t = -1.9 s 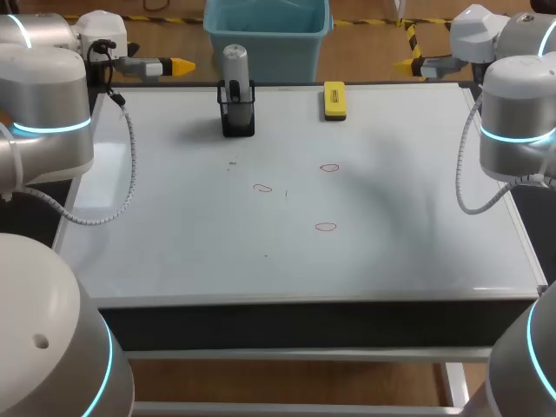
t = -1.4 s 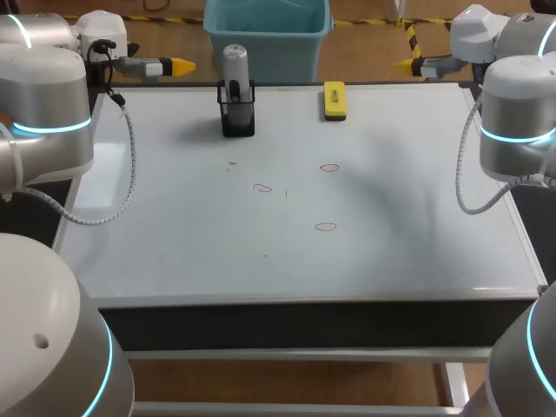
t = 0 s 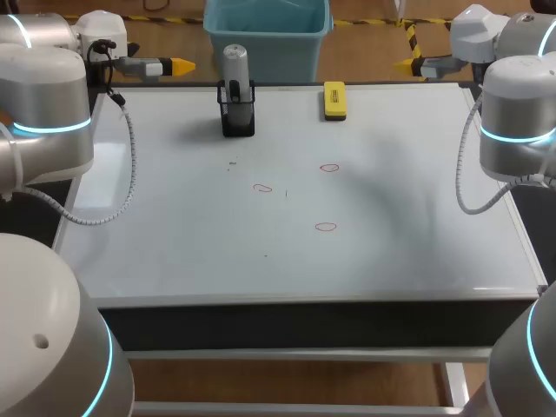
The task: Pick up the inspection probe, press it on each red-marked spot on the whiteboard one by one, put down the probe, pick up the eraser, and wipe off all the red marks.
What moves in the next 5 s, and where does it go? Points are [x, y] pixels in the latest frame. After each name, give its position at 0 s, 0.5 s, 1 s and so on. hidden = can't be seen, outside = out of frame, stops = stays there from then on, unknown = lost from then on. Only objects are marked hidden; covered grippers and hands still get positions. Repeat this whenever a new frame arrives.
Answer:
silver inspection probe: [237, 89] [237, 89] [237, 89] [237, 89] [237, 89] [237, 89] [237, 89] [237, 89] [233, 79] [228, 65] [221, 42]
robot's left gripper: [163, 55] [164, 54] [170, 57] [191, 64] [217, 61] [234, 65] [245, 65] [247, 67] [245, 66] [239, 48] [235, 23]

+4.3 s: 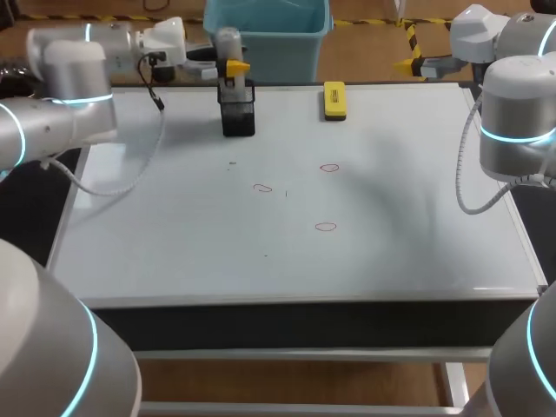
silver inspection probe: [231, 74] [224, 51] [205, 42] [169, 60] [144, 80] [141, 83] stops
robot's left gripper: [241, 56] [239, 33] [216, 18] [177, 41] [150, 61] [145, 65] stops
robot's right gripper: [421, 47] [421, 47] [421, 47] [421, 47] [421, 47] [421, 47] [412, 44] [390, 36] [382, 35] [381, 33] [370, 29]

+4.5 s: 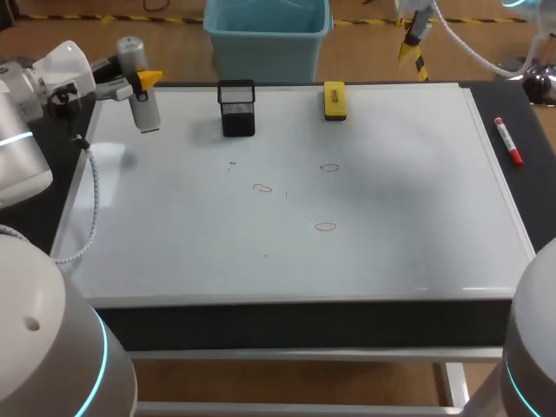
robot's right gripper: [381, 33] [370, 29] [357, 45] [349, 59] [344, 68] [335, 80] [337, 85] [335, 83] [338, 92] [337, 99] [337, 102]

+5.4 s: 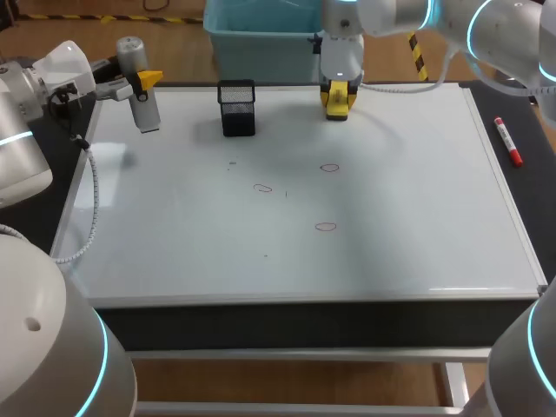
silver inspection probe: [139, 84] [139, 84] [139, 84] [139, 84] [139, 84] [139, 84] [152, 91] [207, 118] [245, 134] [263, 145] [263, 150]
yellow whiteboard eraser: [338, 101] [365, 100] [393, 109] [422, 121] [441, 127] [449, 129] stops
robot's left gripper: [145, 64] [145, 64] [145, 64] [145, 64] [145, 64] [145, 64] [158, 72] [227, 106] [270, 122] [278, 128] [276, 135]
robot's right gripper: [340, 102] [366, 100] [395, 110] [426, 124] [447, 132] stops

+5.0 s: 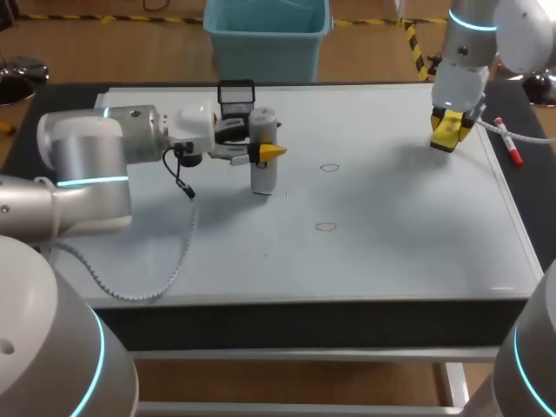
silver inspection probe: [263, 150] [260, 154] [261, 153] [261, 149] [244, 131] [206, 121] [173, 108] [148, 101] [138, 101] stops
yellow whiteboard eraser: [449, 129] [449, 129] [449, 129] [449, 129] [449, 129] [449, 129] [449, 129] [449, 129] [439, 130] [401, 142] [340, 167]
robot's left gripper: [276, 135] [271, 137] [273, 137] [273, 134] [256, 114] [216, 102] [178, 87] [153, 81] [144, 81] stops
robot's right gripper: [450, 132] [450, 132] [450, 132] [450, 132] [450, 132] [450, 132] [450, 132] [450, 132] [450, 132] [407, 141] [340, 167]

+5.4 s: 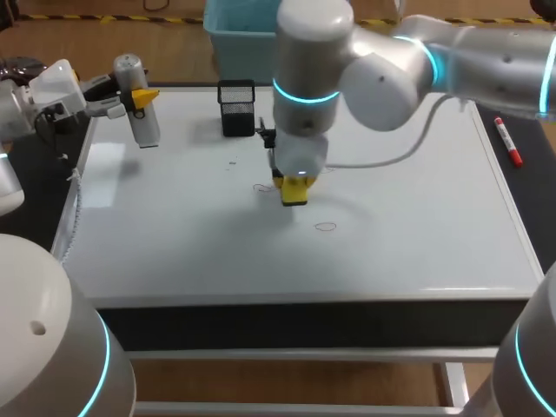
yellow whiteboard eraser: [295, 183] [274, 185] [260, 185] [260, 188] [273, 185] [296, 175] [331, 160] [385, 148] [429, 143] [449, 143] [468, 143]
robot's right gripper: [295, 183] [272, 185] [260, 185] [258, 189] [274, 187] [296, 178] [329, 162] [386, 147] [443, 146] [471, 146] [476, 147]

